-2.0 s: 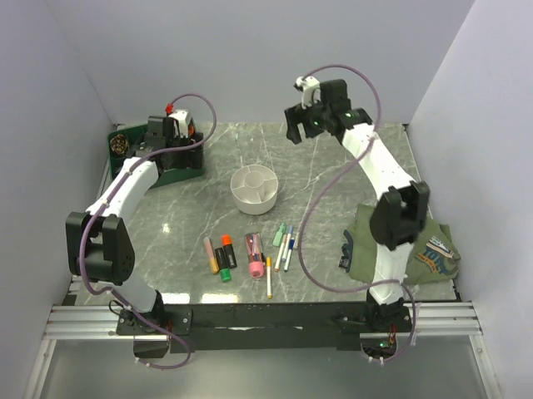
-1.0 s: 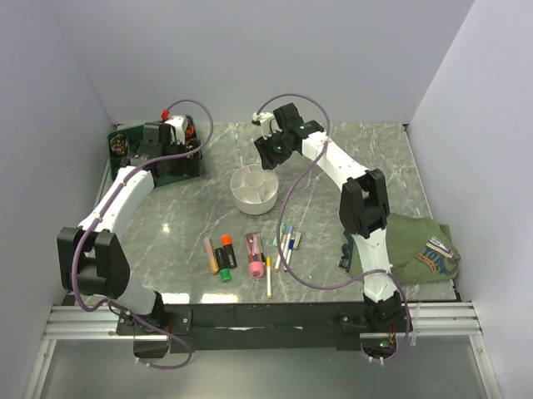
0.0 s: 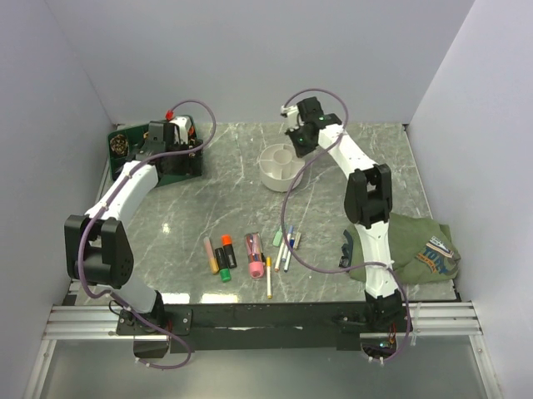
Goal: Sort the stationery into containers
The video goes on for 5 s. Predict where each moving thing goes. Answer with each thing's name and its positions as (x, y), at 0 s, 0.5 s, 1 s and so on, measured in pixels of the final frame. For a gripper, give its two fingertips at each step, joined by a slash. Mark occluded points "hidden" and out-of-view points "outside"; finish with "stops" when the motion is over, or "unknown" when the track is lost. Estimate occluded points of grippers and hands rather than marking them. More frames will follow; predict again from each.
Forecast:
white round divided organizer: (281, 167) (290, 163) stops
small beige eraser: (297, 241) (297, 241) (297, 241) hidden hidden hidden hidden hidden hidden (310, 155) (311, 149)
robot's left gripper: (176, 168)/(203, 169) (180, 166)/(206, 168) (184, 169)/(210, 175) (187, 176)/(212, 184) (179, 180)/(204, 186) (169, 183)/(195, 187) (166, 184)/(192, 187) (166, 185)/(192, 187) (175, 178)/(199, 179) (178, 156)/(201, 158) (182, 158)/(206, 162)
robot's right gripper: (298, 156)/(298, 156) (303, 153)/(316, 147) (308, 156)/(320, 144) (306, 222)/(302, 208) (304, 243)/(296, 235) (298, 244)/(292, 239) (298, 243)/(293, 239) (298, 240)/(297, 239) (309, 178)/(309, 177) (308, 153)/(309, 153) (305, 135)/(306, 134)

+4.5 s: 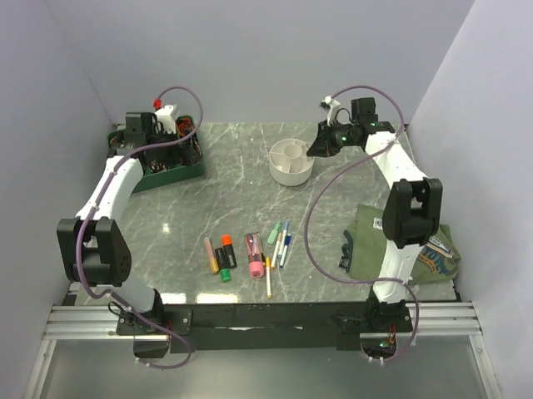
robot's left gripper: (178, 156)/(201, 158) (182, 158)/(206, 162) (181, 160)/(205, 164) (181, 163)/(205, 166) (180, 163)/(205, 166) (169, 166)/(196, 166) (156, 177)/(183, 174) (151, 181)/(177, 176) (151, 182)/(177, 177) stops
robot's right gripper: (308, 153)/(309, 153) (305, 135)/(306, 134) (309, 141)/(310, 141) (299, 148)/(307, 144) (301, 158)/(307, 148) (284, 234)/(276, 220) (276, 231)/(268, 222) (278, 235)/(269, 227) (276, 236)/(268, 229) (275, 237)/(267, 230) (272, 237)/(264, 230)

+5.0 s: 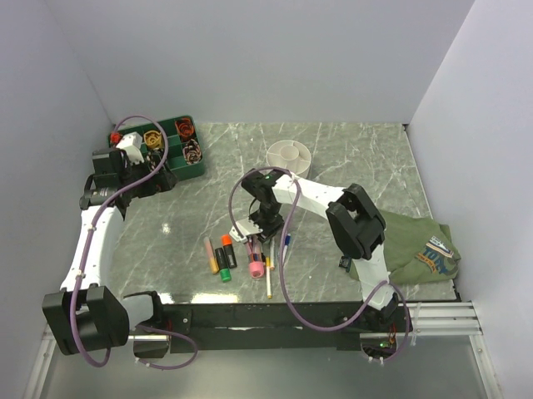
small mint green highlighter: (267, 234) (267, 234) (266, 234) hidden hidden (294, 138) (292, 139) (293, 136) (298, 132) (303, 139) (303, 149)
robot's left gripper: (151, 185)/(177, 179) (151, 185)/(176, 179) (151, 187)/(176, 180) (153, 186)/(177, 179) (161, 166)/(184, 159) (184, 155)/(207, 155) (186, 155)/(210, 155) (188, 156)/(211, 156) (194, 156)/(216, 157) stops
robot's right gripper: (272, 237)/(264, 230) (270, 236)/(261, 228) (271, 237)/(261, 229) (271, 232)/(269, 230) (273, 162)/(273, 160) (290, 137)/(291, 135) (286, 139)/(288, 138) (286, 133)/(287, 132) (294, 129)/(295, 128) (298, 137)/(299, 136) (297, 146)/(302, 142)

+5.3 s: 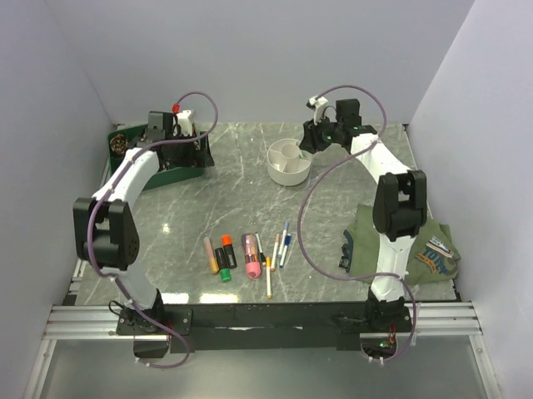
peach highlighter with yellow-orange cap: (211, 255) (211, 255) (211, 255) (211, 255) (211, 255) (211, 255) (211, 255) hidden hidden hidden (274, 124)
robot's left gripper: (190, 163)/(214, 163) (187, 178)/(213, 179) (184, 238)/(201, 232) (190, 243)/(205, 236) (203, 188)/(221, 196) (204, 225)/(196, 245) (215, 247)/(203, 261) (215, 252)/(206, 262) (214, 257)/(207, 264) (212, 247)/(212, 248) (272, 132)/(273, 133)
robot's right gripper: (299, 147)/(306, 142) (293, 175)/(300, 164) (301, 187)/(310, 174) (308, 201)/(317, 189) (310, 206)/(319, 193) (318, 205)/(326, 192) (319, 209)/(328, 197) (320, 209)/(329, 197) (319, 209)/(328, 197) (319, 205)/(327, 195) (325, 159)/(337, 154)

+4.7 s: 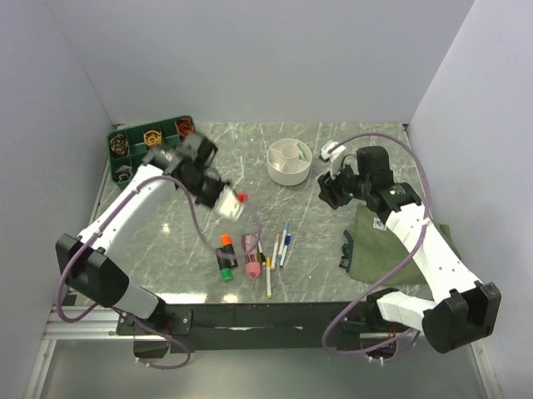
peach highlighter with yellow-orange cap: hidden (274, 123) (275, 118) (279, 120) (283, 129) (285, 140) (286, 145) stops
robot's left gripper: (230, 205)/(229, 206) (282, 118)/(282, 119) (281, 117)/(282, 118) (282, 115)/(283, 116) (285, 129)/(286, 130) (285, 134)/(290, 137) (263, 106)/(272, 122) (230, 192)/(233, 207) (220, 222)/(237, 226) (220, 232)/(235, 234) (220, 238)/(233, 240)
robot's right gripper: (320, 195)/(329, 186) (326, 148)/(338, 144) (327, 139)/(339, 136) (327, 144)/(339, 141) (327, 145)/(339, 143) (326, 150)/(338, 147) (322, 155)/(333, 150) (318, 162)/(327, 155) stops

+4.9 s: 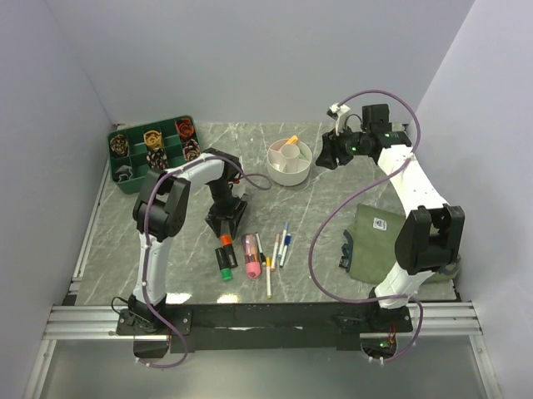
black highlighter with orange cap: (229, 251) (227, 253) (226, 256) (229, 227) (233, 192) (249, 166) (255, 163) (255, 163) (255, 163) (254, 165) (251, 168)
black highlighter with green cap: (224, 264) (220, 265) (215, 266) stops
robot's left gripper: (220, 237)/(234, 239) (221, 241)/(231, 242) (227, 243)/(229, 243) (223, 212)/(225, 212) (233, 176)/(235, 176) (249, 126)/(249, 126) (245, 117)/(258, 120) (239, 149)/(257, 149) (239, 155)/(255, 155) (242, 157)/(256, 157) (244, 160)/(254, 159)
robot's right gripper: (317, 163)/(325, 156) (316, 163)/(325, 156) (317, 162)/(325, 156) (316, 161)/(324, 154) (317, 154)/(326, 147) (319, 150)/(328, 143) (319, 155)/(329, 148) (317, 158)/(326, 151) stops

